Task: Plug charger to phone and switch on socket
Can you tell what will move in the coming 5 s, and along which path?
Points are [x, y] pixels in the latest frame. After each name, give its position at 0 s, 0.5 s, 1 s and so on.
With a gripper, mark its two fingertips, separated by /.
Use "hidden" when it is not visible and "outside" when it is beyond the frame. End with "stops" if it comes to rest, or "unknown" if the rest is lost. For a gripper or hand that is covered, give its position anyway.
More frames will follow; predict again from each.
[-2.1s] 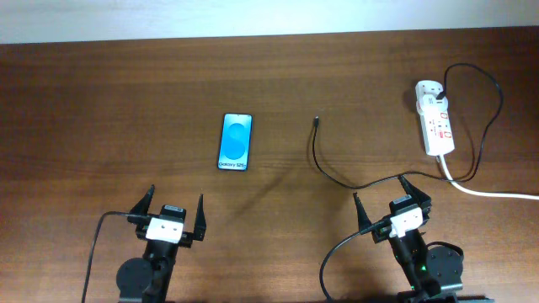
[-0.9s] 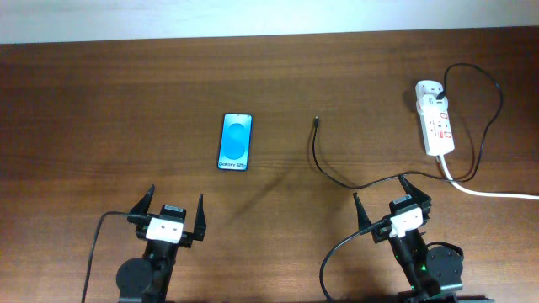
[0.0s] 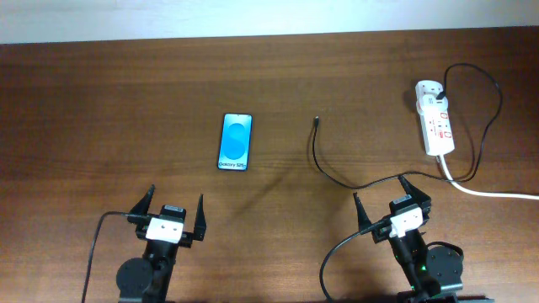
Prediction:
robot's left gripper: [154, 188]/[199, 196] [158, 184]/[204, 195] [159, 184]/[204, 195] [160, 168]/[205, 181] [181, 134]/[220, 148] [190, 118]/[227, 127] [206, 127]/[244, 127] [224, 131]/[260, 133] [220, 137]/[255, 138] [221, 142]/[250, 143] [222, 141]/[250, 144]

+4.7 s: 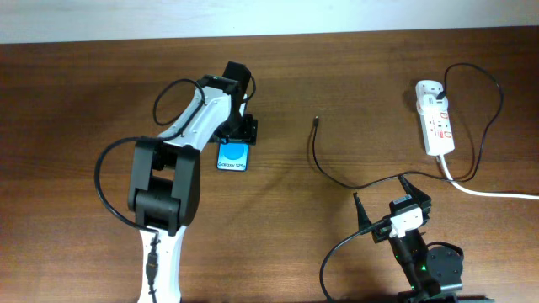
blue-screen smartphone: [234, 142] [234, 142] [234, 142] [234, 141] [236, 141] [237, 141] [235, 143] [230, 141] [230, 135] [228, 122] [221, 116]
robot's left gripper: [221, 142]/[249, 143] [219, 141]/[253, 144] [220, 139]/[256, 142] [221, 138]/[256, 140] [222, 140]/[254, 142] [225, 140]/[252, 142] [224, 140]/[251, 142] [218, 135]/[245, 138] [217, 135]/[245, 138] [214, 117]/[243, 111] [224, 129]/[248, 111]

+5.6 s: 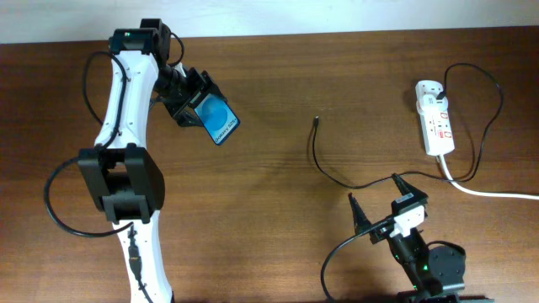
blue-screen smartphone: [211, 113] [229, 109] [240, 108] [228, 115] [242, 122] [261, 128] [269, 131] [272, 141] [297, 120] [319, 83] [304, 75]
robot's left gripper: [205, 123]/[225, 100] [232, 121]/[244, 91] [235, 118]/[245, 86] [221, 129]/[237, 103] [233, 134]/[250, 109] [255, 140]/[275, 117] [261, 143]/[282, 120] [264, 141]/[283, 120] [270, 129]/[274, 124] [272, 89]/[282, 75] [278, 75]/[283, 63]
robot's right gripper: [351, 194]/[392, 175] [340, 170]/[376, 151] [317, 180]/[338, 153] [298, 126]/[321, 131] [266, 133]/[283, 137] [272, 129]/[282, 135] [273, 135]/[281, 140] [276, 138]/[276, 138] [289, 130]/[289, 130] [323, 87]/[323, 87] [306, 79]/[306, 79]

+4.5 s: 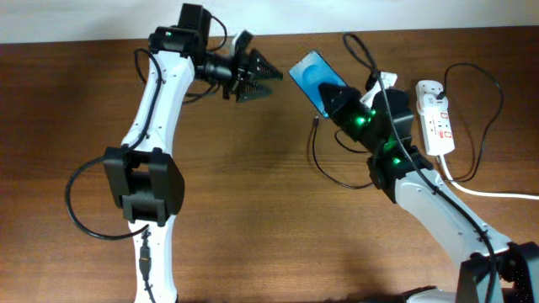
blue-screen smartphone: [319, 83] [304, 75] [295, 79] [296, 75] [300, 71] [305, 64] [309, 61] [309, 61] [305, 58] [253, 55] [233, 85]
robot's left gripper: [272, 89]/[282, 75] [278, 75]/[283, 63] [286, 66]/[291, 56] [293, 54]/[297, 46] [303, 58]/[308, 49] [311, 53]/[316, 44] [318, 52]/[320, 48] [317, 50]/[318, 48] [308, 46]/[309, 44] [260, 45]/[260, 43] [242, 76]/[242, 76]
robot's right gripper: [323, 87]/[323, 87] [306, 79]/[306, 79] [295, 84]/[295, 85] [297, 79]/[297, 80] [299, 75]/[299, 76] [302, 69]/[302, 70] [306, 66]/[306, 66] [306, 66]/[305, 66] [295, 63]/[297, 77] [303, 73]/[320, 91] [318, 106]/[355, 112]

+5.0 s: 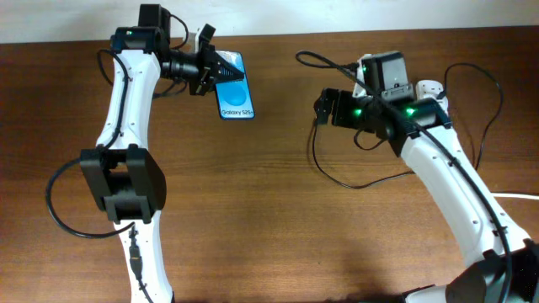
blue-screen smartphone: [233, 85] [232, 86] [232, 86] [232, 86] [234, 82] [236, 77] [237, 64] [237, 50] [238, 38] [246, 34] [250, 32]
black charger cable: [416, 173] [416, 173] [416, 173] [416, 173] [411, 173] [405, 173] [394, 170] [380, 167] [368, 164] stops
robot's left gripper: [242, 76]/[242, 76] [241, 77]/[242, 76] [241, 77]/[242, 76] [241, 77]/[242, 76] [242, 77]/[242, 76] [246, 70]/[246, 69] [248, 62]/[248, 61] [247, 50]/[248, 49] [246, 25]/[246, 24] [257, 18]/[257, 17] [258, 18]/[258, 17]
robot's right gripper: [318, 106]/[355, 112] [313, 120]/[341, 120] [314, 121]/[324, 122] [312, 124]/[320, 126] [313, 124]/[314, 124] [308, 139]/[308, 139] [303, 115]/[303, 115] [284, 109]/[284, 110] [261, 96]/[261, 96] [259, 88]/[259, 88] [263, 83]/[263, 83]

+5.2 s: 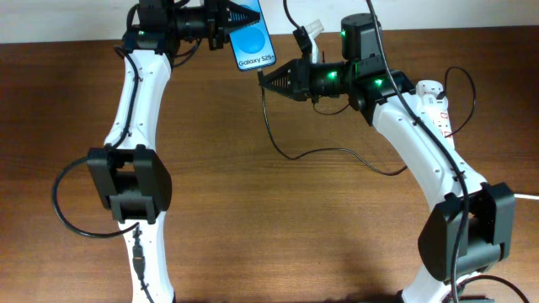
blue-screen smartphone: [250, 32] [235, 30] [220, 28] [216, 28] [216, 28] [216, 28] [216, 28] [224, 31] [242, 39] [231, 36] [211, 32]
black charger cable: [367, 162] [374, 170] [381, 178] [379, 182] [379, 182] [379, 182] [378, 182] [377, 180] [377, 177] [377, 178] [377, 182]
robot's left gripper: [258, 18]/[258, 17] [257, 18]/[257, 17] [222, 11]/[222, 10] [224, 11]/[224, 10] [224, 11]/[224, 10] [224, 12]/[224, 11] [224, 12]/[224, 11] [224, 12]/[224, 11] [254, 25]/[254, 24] [239, 21]/[239, 21] [205, 16]/[205, 15]
robot's right gripper: [262, 83]/[263, 83] [264, 90]/[264, 90] [314, 145]/[314, 145] [312, 125]/[333, 124] [294, 134]/[306, 138] [282, 140]/[291, 144] [279, 144]/[284, 147] [280, 126]/[280, 126] [279, 130]/[279, 130] [294, 156]/[303, 159] [275, 152]/[286, 156]

